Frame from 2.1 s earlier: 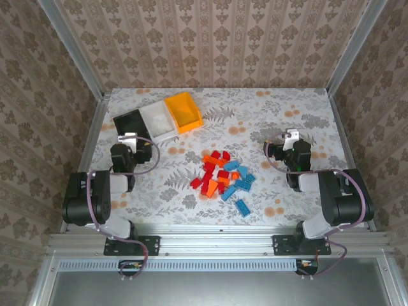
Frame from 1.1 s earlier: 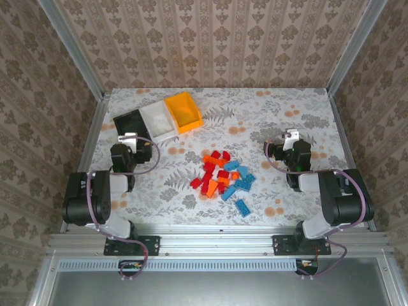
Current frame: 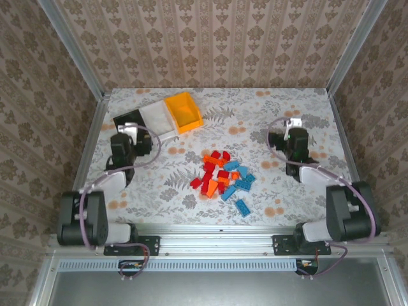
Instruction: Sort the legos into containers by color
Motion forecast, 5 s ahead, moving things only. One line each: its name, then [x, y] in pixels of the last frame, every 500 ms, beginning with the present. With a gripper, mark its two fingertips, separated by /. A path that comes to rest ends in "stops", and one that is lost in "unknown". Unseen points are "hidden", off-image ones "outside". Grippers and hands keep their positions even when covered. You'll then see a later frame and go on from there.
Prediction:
black bin: [133, 131] [133, 131] [133, 131] [133, 131] [145, 129] [182, 124] stops
white bin: [159, 122] [159, 122] [159, 122] [159, 122] [170, 121] [210, 124] stops
yellow bin: [184, 112] [184, 112] [184, 112] [184, 112] [196, 113] [238, 123] stops
robot's left gripper: [122, 137]/[145, 137] [81, 140]/[101, 123] [108, 139]/[122, 129] [118, 142]/[126, 137] [132, 138]/[134, 137] [168, 129]/[171, 129] [167, 131]/[177, 131] [153, 112]/[176, 110] [156, 130]/[171, 119] [174, 125]/[183, 113] [180, 130]/[189, 118]
robot's right gripper: [273, 133]/[296, 134] [292, 131]/[306, 144] [260, 151]/[277, 157] [261, 153]/[277, 158] [261, 155]/[278, 160] [261, 156]/[278, 161] [264, 158]/[281, 162] [263, 165]/[280, 168] [239, 192]/[256, 188] [233, 215]/[252, 207] [239, 210]/[249, 205]

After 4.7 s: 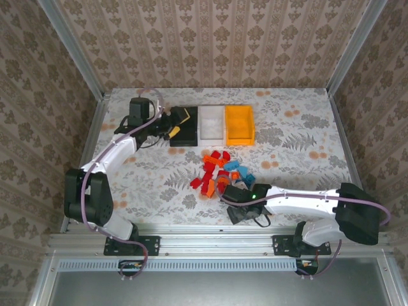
robot's right gripper: [236, 214]/[251, 207] [239, 209]/[245, 206] [240, 165]/[247, 164] [237, 128]/[242, 128] [237, 129]/[242, 129] [234, 129]/[245, 128] [209, 159]/[222, 157] [200, 169]/[215, 167] [201, 166]/[210, 164] [201, 165]/[210, 163] [203, 130]/[212, 129]

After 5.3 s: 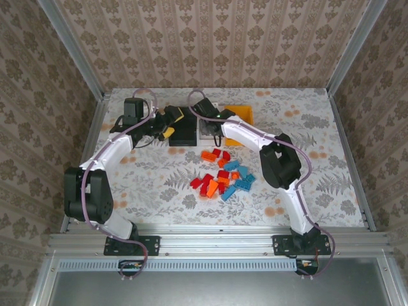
long orange lego brick: [208, 156] [208, 156] [208, 156] [208, 156] hidden [203, 163] [204, 164] [203, 164] hidden hidden hidden
robot's left gripper: [174, 129]/[183, 116] [174, 130]/[183, 116] [174, 130]/[183, 116] [174, 130]/[183, 116] [174, 130]/[183, 116] [174, 130]/[183, 116] [171, 129]/[179, 115] [158, 126]/[165, 111] [148, 124]/[154, 108] [149, 124]/[155, 108] [156, 124]/[162, 108]
robot's right gripper: [207, 128]/[215, 127] [203, 126]/[215, 125] [203, 141]/[215, 137] [200, 160]/[211, 154] [191, 169]/[202, 164] [191, 158]/[204, 152] [198, 165]/[205, 161] [195, 158]/[201, 155] [174, 131]/[180, 128] [177, 123]/[186, 120] [180, 121]/[192, 117]

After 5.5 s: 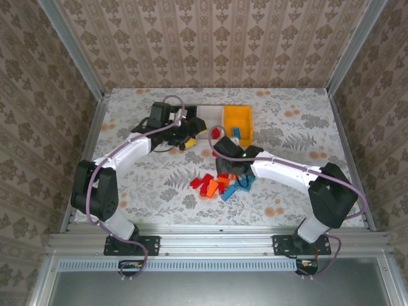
red rectangular lego brick: [221, 188] [222, 189] [223, 192] [224, 194] hidden hidden hidden hidden hidden hidden [205, 132]
blue rectangular lego brick: [228, 193] [229, 193] [231, 195] [236, 197] stops
robot's left gripper: [196, 141]/[207, 130] [192, 143]/[204, 132] [191, 143]/[202, 131] [191, 143]/[202, 131] [190, 142]/[202, 131] [190, 142]/[202, 131] [190, 142]/[201, 131] [170, 135]/[180, 121] [169, 133]/[179, 119] [170, 132]/[179, 119] [173, 133]/[183, 120]
robot's right gripper: [222, 165]/[235, 163] [219, 184]/[228, 183] [219, 187]/[226, 186] [220, 190]/[232, 188] [220, 194]/[235, 192] [216, 194]/[231, 191] [218, 191]/[227, 189] [210, 141]/[220, 140] [203, 125]/[211, 124] [203, 127]/[215, 124] [208, 126]/[220, 123]

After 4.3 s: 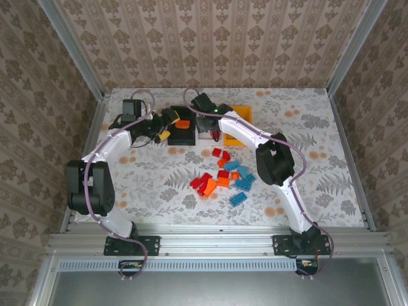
light blue sloped lego: [242, 171] [242, 171] [242, 171] hidden hidden hidden [235, 133] stops
robot's left gripper: [170, 133]/[179, 119] [171, 133]/[181, 119] [185, 137]/[195, 125] [203, 150]/[215, 140] [201, 149]/[213, 139] [191, 143]/[202, 132] [181, 139]/[191, 126] [183, 140]/[194, 128] [188, 143]/[199, 131] [183, 141]/[194, 129] [183, 141]/[194, 129]
robot's right gripper: [203, 126]/[213, 123] [205, 125]/[218, 122] [224, 138]/[236, 135] [236, 170]/[250, 168] [243, 169]/[250, 168] [245, 151]/[253, 151] [234, 125]/[241, 125] [232, 123]/[244, 122] [221, 155]/[232, 153] [222, 154]/[229, 153] [224, 152]/[230, 151]

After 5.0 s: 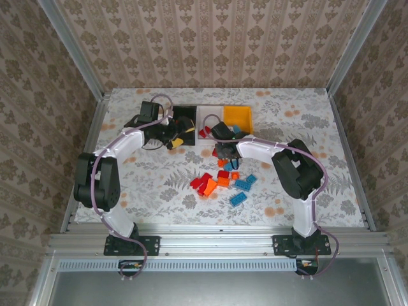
robot's left gripper: [183, 141]/[194, 129] [183, 141]/[194, 129] [166, 136]/[175, 122] [166, 135]/[175, 121] [191, 144]/[203, 133] [194, 147]/[207, 137] [192, 147]/[205, 136] [192, 147]/[205, 137] [192, 146]/[205, 136] [175, 138]/[186, 126] [158, 129]/[166, 115]
robot's right gripper: [224, 152]/[230, 151] [226, 146]/[232, 145] [206, 122]/[211, 121] [199, 125]/[211, 122] [220, 150]/[230, 148] [207, 189]/[221, 188] [206, 187]/[216, 188] [213, 186]/[221, 187] [216, 186]/[227, 186] [215, 188]/[221, 187] [216, 181]/[222, 180]

